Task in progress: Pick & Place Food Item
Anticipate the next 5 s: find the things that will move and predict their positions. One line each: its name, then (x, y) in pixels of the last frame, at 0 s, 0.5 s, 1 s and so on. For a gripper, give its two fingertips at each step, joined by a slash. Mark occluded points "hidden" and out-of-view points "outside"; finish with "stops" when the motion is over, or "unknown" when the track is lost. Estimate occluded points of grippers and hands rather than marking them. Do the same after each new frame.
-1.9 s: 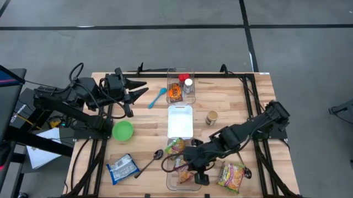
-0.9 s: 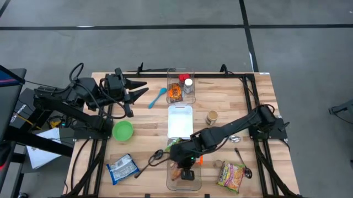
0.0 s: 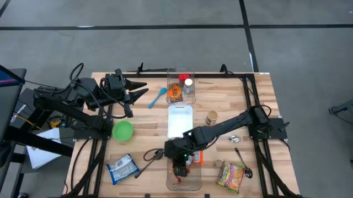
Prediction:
green and pink noodle packet: (231, 177) (231, 177) (231, 177) (231, 177) (231, 177) (231, 177) (230, 177) (229, 178) (228, 182) (220, 173) (213, 161)
robot's left gripper: (147, 84)/(148, 89) (147, 86)/(149, 91) (147, 87)/(148, 92) (148, 86)/(149, 91) (151, 85)/(152, 89) (154, 84)/(156, 88) (154, 79)/(156, 83) stops
robot's right gripper: (173, 168)/(173, 163) (181, 157)/(182, 150) (221, 169)/(223, 164) (242, 170)/(246, 167) (240, 173)/(244, 171) (245, 171)/(249, 169) (241, 170)/(245, 168) (239, 169)/(240, 169) (239, 177)/(239, 177) (229, 169)/(229, 169) (217, 160)/(217, 160)

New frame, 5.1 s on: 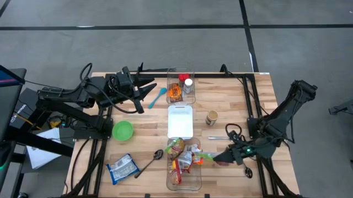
green and pink noodle packet: (212, 158) (205, 163) (193, 176) (188, 178) (187, 178) (187, 179) (188, 179) (188, 178) (188, 178) stops
robot's left gripper: (155, 79)/(157, 84) (155, 81)/(157, 85) (156, 84)/(158, 88) (157, 87)/(158, 92) (150, 85)/(151, 90) (148, 86)/(149, 91) (148, 88)/(149, 93) (149, 97)/(149, 102) (165, 133)/(164, 137) (185, 160)/(182, 165) (186, 170)/(183, 178)
robot's right gripper: (214, 160)/(214, 160) (202, 163)/(202, 163) (194, 173)/(194, 173) (186, 175)/(186, 175) (185, 174)/(185, 174) (189, 183)/(189, 183) (186, 177)/(186, 177) (183, 171)/(185, 170) (198, 143)/(199, 141) (219, 142)/(218, 138) (225, 146)/(224, 141)

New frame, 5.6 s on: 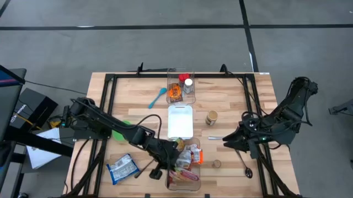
green and pink noodle packet: (184, 175) (183, 175) (184, 180) stops
blue and white snack packet: (122, 169) (122, 169) (122, 169) (122, 169) (122, 169) (122, 169) (122, 169) (122, 169) (123, 169) (128, 171) (145, 166)
robot's left gripper: (175, 170)/(175, 170) (177, 173)/(177, 173) (184, 177)/(184, 178) (178, 182)/(177, 184) (162, 154)/(161, 159) (135, 163)/(133, 166) (134, 163)/(132, 166) (136, 162)/(134, 165) (136, 162)/(134, 165) (135, 165)/(135, 165) (143, 162)/(143, 162)
robot's right gripper: (225, 145)/(224, 140) (223, 141)/(222, 137) (223, 142)/(222, 137) (224, 144)/(223, 139) (224, 143)/(222, 138) (222, 138)/(222, 133) (222, 135)/(222, 131) (220, 132)/(220, 128) stops

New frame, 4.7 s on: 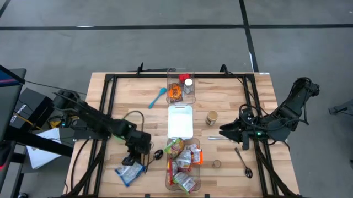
blue and white snack packet: (130, 172) (154, 161) (170, 156) (181, 161) (183, 174) (183, 178) (183, 177) (183, 175) (183, 174) stops
robot's left gripper: (139, 164)/(139, 164) (144, 160)/(144, 160) (157, 153)/(157, 153) (183, 161)/(183, 161) (184, 173)/(184, 173) (181, 176)/(181, 176) (183, 176)/(183, 176) (184, 176)/(184, 176) (187, 172)/(186, 173) (183, 147)/(181, 152) (169, 111)/(169, 116)
robot's right gripper: (220, 132)/(220, 128) (220, 132)/(220, 128) (220, 132)/(220, 128) (221, 134)/(221, 129) (224, 139)/(223, 133) (224, 138)/(223, 133) (224, 138)/(223, 133) (223, 138)/(223, 133) (223, 138)/(223, 133) (223, 138)/(223, 133) (220, 131)/(220, 126)

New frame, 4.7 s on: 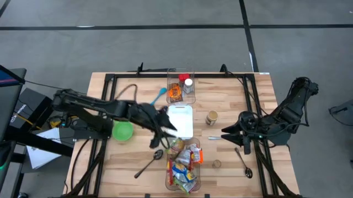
dark metal spoon: (149, 163) (149, 163) (149, 163) (149, 163) (149, 163) (149, 163) (149, 163) (149, 163) (150, 159) (154, 145) (158, 131)
robot's left gripper: (177, 131)/(176, 137) (161, 106)/(161, 112) (152, 128)/(151, 132) (147, 145)/(146, 149) (152, 142)/(151, 147) (158, 147)/(157, 151) (158, 149)/(157, 153) (160, 150)/(159, 154) (160, 153)/(160, 153) (159, 151)/(159, 151) (163, 116)/(163, 116)
robot's right gripper: (222, 136)/(222, 130) (220, 131)/(220, 126) (226, 122)/(226, 116) (234, 108)/(233, 103) (230, 106)/(230, 101) (232, 101)/(233, 97) (234, 103)/(234, 98) (234, 105)/(234, 100) stops

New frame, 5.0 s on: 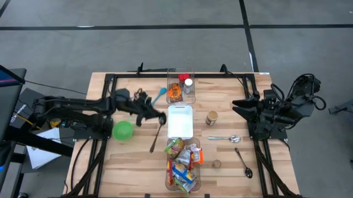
dark metal spoon: (158, 131) (174, 117) (181, 115) (180, 118) (180, 118) (180, 118) (181, 123) stops
robot's left gripper: (163, 116)/(163, 116) (180, 97)/(180, 97) (187, 103)/(187, 103) (186, 105)/(186, 105) (184, 106)/(184, 106) (185, 106)/(185, 106) (185, 106)/(186, 109) (175, 86)/(177, 90) (152, 92)/(155, 95) (149, 98)/(153, 100) (151, 102)/(154, 104)

